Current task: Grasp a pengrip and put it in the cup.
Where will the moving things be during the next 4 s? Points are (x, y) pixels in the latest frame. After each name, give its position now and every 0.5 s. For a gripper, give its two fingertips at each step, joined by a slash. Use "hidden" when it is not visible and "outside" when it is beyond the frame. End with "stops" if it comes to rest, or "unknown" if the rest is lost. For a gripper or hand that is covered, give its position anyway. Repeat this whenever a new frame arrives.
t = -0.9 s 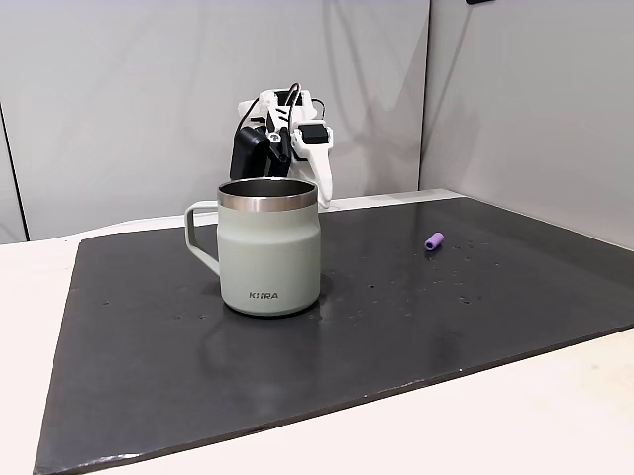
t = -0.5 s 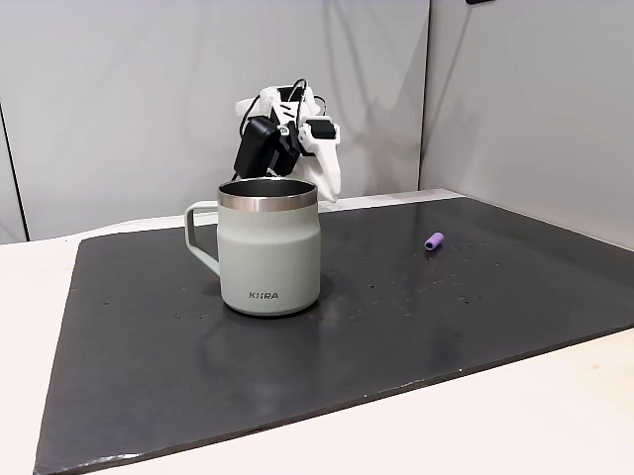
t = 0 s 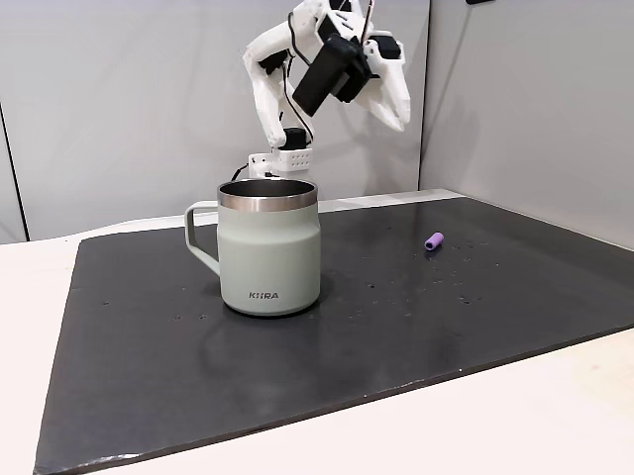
purple pen grip: (434, 240) (434, 240) (434, 240) (434, 240) (426, 239) (437, 186) (354, 115) (282, 108) (277, 148)
white robot gripper: (400, 131)/(406, 126) (420, 174)/(437, 173) (423, 208)/(446, 212) (418, 231)/(443, 240) (417, 239)/(432, 245) (431, 186)/(442, 191) (346, 112)/(353, 115) (277, 105)/(277, 107) (273, 144)/(273, 148)

